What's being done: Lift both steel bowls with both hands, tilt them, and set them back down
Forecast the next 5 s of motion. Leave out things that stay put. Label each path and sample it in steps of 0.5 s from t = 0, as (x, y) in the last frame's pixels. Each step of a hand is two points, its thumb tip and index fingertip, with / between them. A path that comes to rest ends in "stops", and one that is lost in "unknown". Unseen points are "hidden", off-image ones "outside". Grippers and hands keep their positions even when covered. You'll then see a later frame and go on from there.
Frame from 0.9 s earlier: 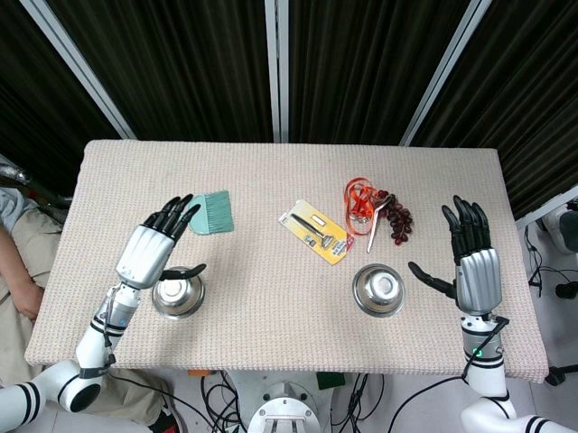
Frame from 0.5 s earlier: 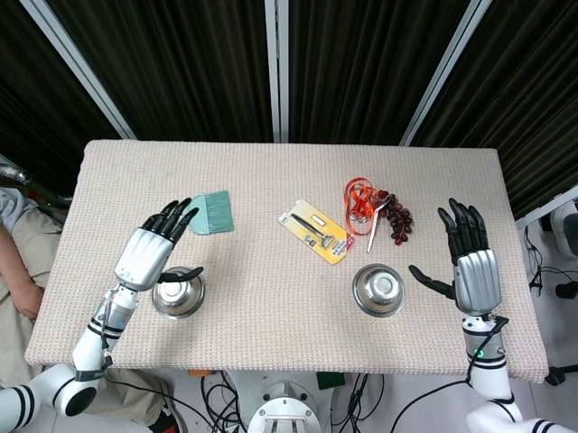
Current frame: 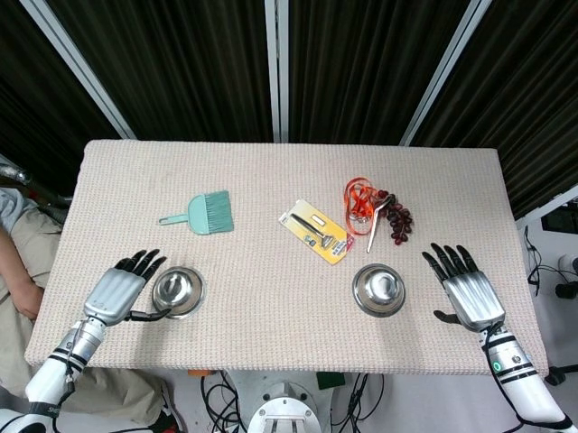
steel bowl: (178, 292) (178, 292) (178, 289) (176, 285) (174, 277) (177, 248) (190, 225) (222, 211) (236, 210) (238, 207) (231, 203)
steel bowl: (378, 290) (378, 290) (378, 290) (378, 289) (377, 284) (380, 263) (359, 233) (299, 215) (275, 210) (265, 206) (274, 201)
left robot hand: (170, 310)/(166, 258) (183, 315)/(190, 262) (180, 306)/(197, 263) (174, 298)/(194, 264) (171, 294)/(185, 259) (175, 274)/(176, 228) (189, 256)/(184, 192) (217, 243)/(214, 178) (238, 243)/(233, 179) (242, 240)/(236, 176) (234, 237)/(227, 173)
right robot hand: (434, 312)/(423, 253) (404, 318)/(389, 261) (389, 316)/(373, 262) (386, 304)/(370, 265) (384, 301)/(379, 265) (382, 290)/(389, 243) (354, 265)/(364, 204) (296, 250)/(297, 183) (274, 244)/(277, 177) (262, 241)/(268, 175) (270, 237)/(275, 171)

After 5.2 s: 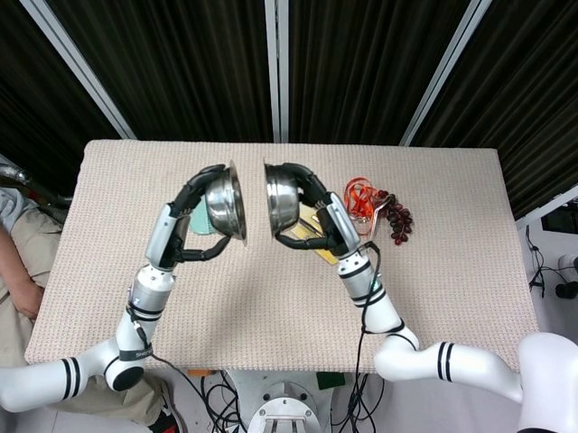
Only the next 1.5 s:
steel bowl: (227, 202) (210, 203) (168, 260) (165, 291)
steel bowl: (281, 199) (306, 197) (394, 255) (401, 290)
left robot hand: (228, 236)/(222, 171) (214, 235)/(204, 173) (168, 284)/(163, 241) (163, 311)/(168, 275)
right robot hand: (276, 235)/(281, 169) (300, 233)/(305, 167) (392, 285)/(406, 234) (396, 314)/(407, 270)

